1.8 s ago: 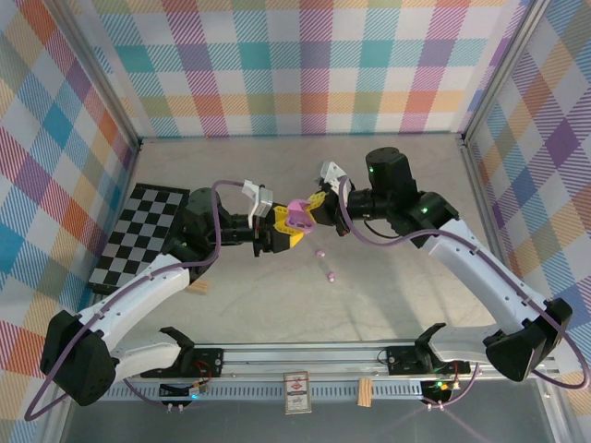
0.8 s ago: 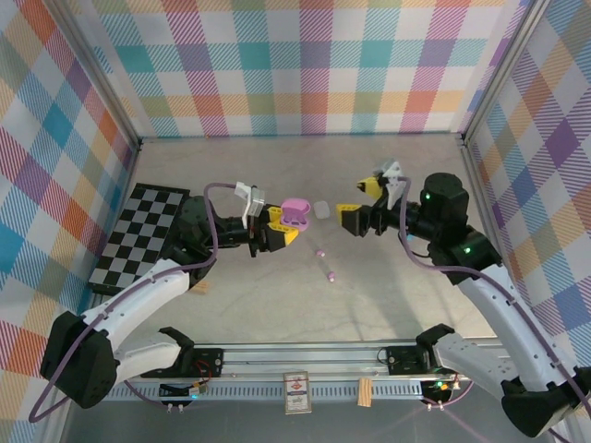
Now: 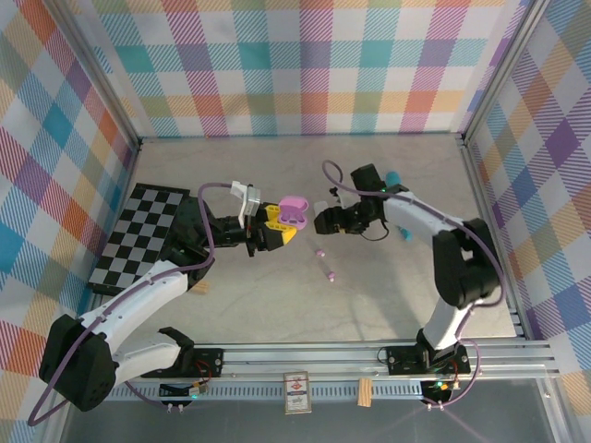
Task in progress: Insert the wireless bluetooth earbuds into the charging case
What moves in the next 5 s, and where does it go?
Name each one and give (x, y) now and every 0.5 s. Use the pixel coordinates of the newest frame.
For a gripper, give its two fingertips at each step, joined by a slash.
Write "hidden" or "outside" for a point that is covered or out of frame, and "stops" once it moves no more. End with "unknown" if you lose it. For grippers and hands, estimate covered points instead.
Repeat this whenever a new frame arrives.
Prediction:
robot's left gripper: (294, 217)/(295, 227) (294, 218)/(295, 228) (294, 219)/(295, 229) (294, 219)/(295, 229) (294, 219)/(295, 229) (294, 219)/(295, 229) (294, 219)/(295, 229) (295, 220)/(296, 230) (295, 219)/(296, 229) (291, 215)/(295, 225) (298, 208)/(304, 217)
robot's right gripper: (315, 231)/(333, 231) (300, 240)/(314, 237) (306, 249)/(317, 247) (308, 255)/(317, 253) (312, 254)/(318, 252) (312, 255)/(318, 253) (313, 255)/(319, 253) (317, 255)/(320, 253) (330, 245)/(335, 245) (352, 234)/(358, 235) (357, 220)/(362, 222)

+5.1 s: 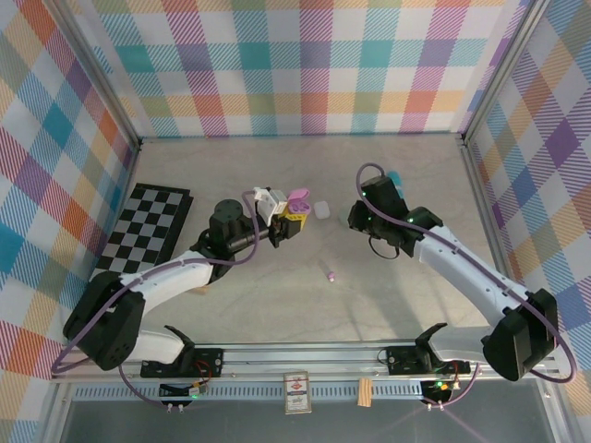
pink charging case: (299, 203) (305, 204) (305, 205) (306, 206) (306, 207) (306, 207) (299, 209) (291, 211) (283, 213) stops
robot's left gripper: (299, 207)/(305, 215) (305, 207)/(312, 216) (309, 206)/(315, 214) (310, 207)/(317, 216) (311, 206)/(318, 214) (312, 206)/(319, 214) (313, 202)/(319, 210) (298, 205)/(305, 213) (283, 216)/(290, 224) stops
robot's right gripper: (354, 215)/(360, 217) (331, 196)/(337, 198) (313, 197)/(318, 198) (305, 199)/(310, 200) (305, 199)/(310, 200) (307, 201)/(314, 202) (303, 199)/(317, 200) (346, 205)/(363, 209) (341, 256)/(357, 261) (330, 272)/(342, 276) (321, 270)/(330, 273)

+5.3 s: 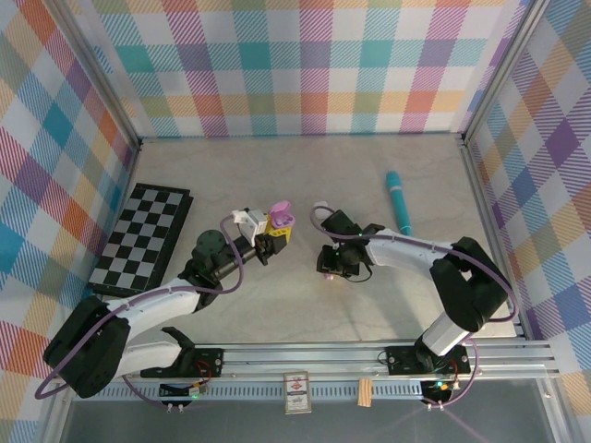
pink charging case: (282, 216) (244, 200) (232, 196) (233, 196) (234, 196) (234, 196) (241, 201) (265, 214) (286, 226) (301, 237) (302, 236)
pink earbud: (287, 221) (251, 203) (238, 198) (239, 199) (240, 199) (241, 200) (247, 204) (272, 218) (292, 231) (307, 241) (307, 241)
pink earbud: (331, 276) hidden hidden hidden hidden hidden hidden hidden hidden (303, 238) (301, 237)
robot's left gripper: (282, 219)/(289, 227) (245, 205)/(254, 209) (234, 201)/(243, 204) (234, 201)/(243, 204) (235, 201)/(244, 205) (235, 202)/(245, 205) (240, 205)/(248, 208) (267, 218)/(273, 225) (295, 230)/(298, 240) (304, 241)/(306, 252) (304, 241)/(306, 251)
robot's right gripper: (321, 269)/(332, 271) (324, 276)/(335, 272) (320, 276)/(329, 270) (322, 277)/(331, 271) (323, 276)/(330, 272) (327, 274)/(331, 272) (329, 274)/(333, 272) (326, 261)/(331, 260) (322, 244)/(326, 244) (310, 236)/(314, 236) (308, 234)/(312, 235)

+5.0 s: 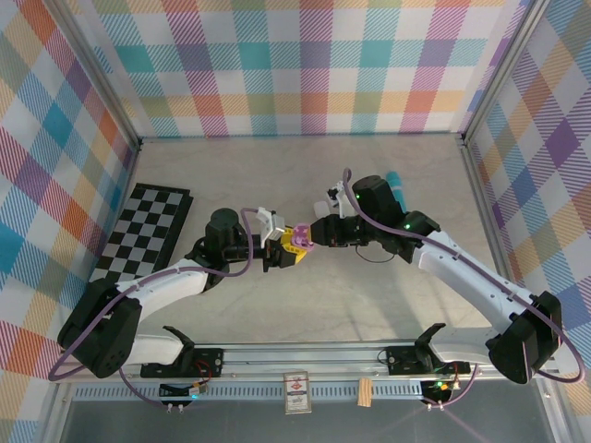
pink charging case: (302, 236) (302, 235) (303, 234) (303, 234) (301, 229) (299, 224) (298, 221) (303, 219) (323, 229) (330, 248) (331, 251)
robot's left gripper: (304, 241)/(306, 251) (305, 239)/(306, 249) (305, 237)/(307, 247) (304, 237)/(306, 247) (304, 231)/(306, 242) (301, 223)/(304, 234) (300, 217)/(303, 229) (294, 211)/(304, 239) (283, 232)/(297, 264) (281, 240)/(294, 271) (230, 215)/(261, 230)
robot's right gripper: (308, 234)/(312, 235) (308, 236)/(314, 236) (308, 232)/(325, 230) (306, 205)/(328, 204) (314, 220)/(336, 217) (308, 221)/(322, 227) (298, 214)/(301, 221) (304, 212)/(306, 216) (326, 222)/(331, 226) (329, 244)/(335, 248) (345, 226)/(374, 234)

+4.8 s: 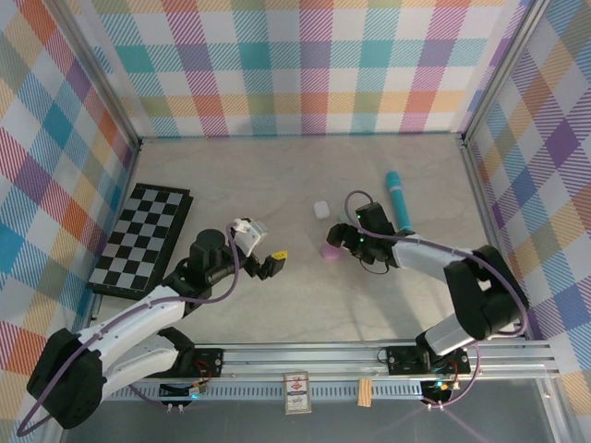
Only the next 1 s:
robot's left gripper: (261, 226)/(284, 251) (194, 225)/(227, 230) (190, 224)/(222, 225)
robot's right gripper: (332, 239)/(354, 249) (380, 213)/(414, 214) (399, 219)/(430, 222)

